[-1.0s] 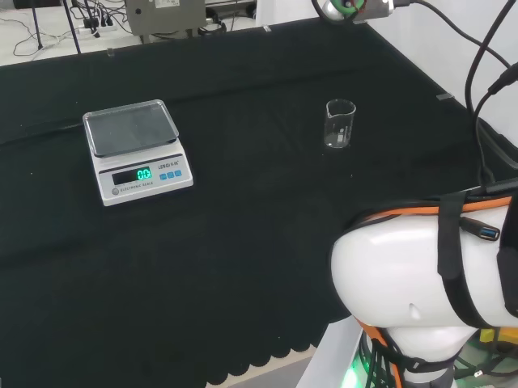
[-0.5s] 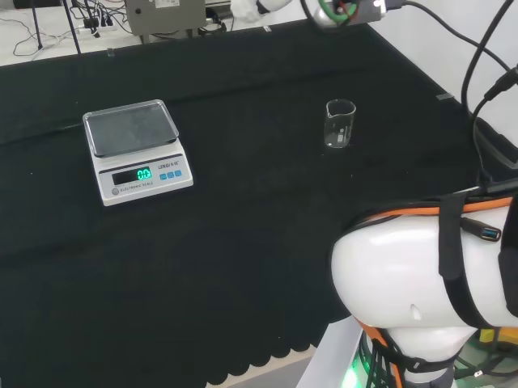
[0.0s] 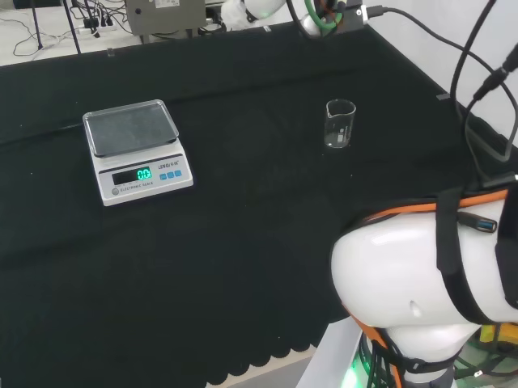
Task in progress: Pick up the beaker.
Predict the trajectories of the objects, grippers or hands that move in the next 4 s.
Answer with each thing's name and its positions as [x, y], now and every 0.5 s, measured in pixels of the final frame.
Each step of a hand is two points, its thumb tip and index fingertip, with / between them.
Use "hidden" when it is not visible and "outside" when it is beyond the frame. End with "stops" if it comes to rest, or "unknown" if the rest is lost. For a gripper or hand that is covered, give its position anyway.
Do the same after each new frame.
robot hand: [231, 15]/[255, 0] [285, 30]/[301, 0] [308, 48]/[323, 8] [332, 66]/[344, 16] [335, 96]/[347, 49] [332, 120]/[345, 77] [324, 123]/[336, 81] [316, 131]/[325, 92] [312, 136]/[325, 109]

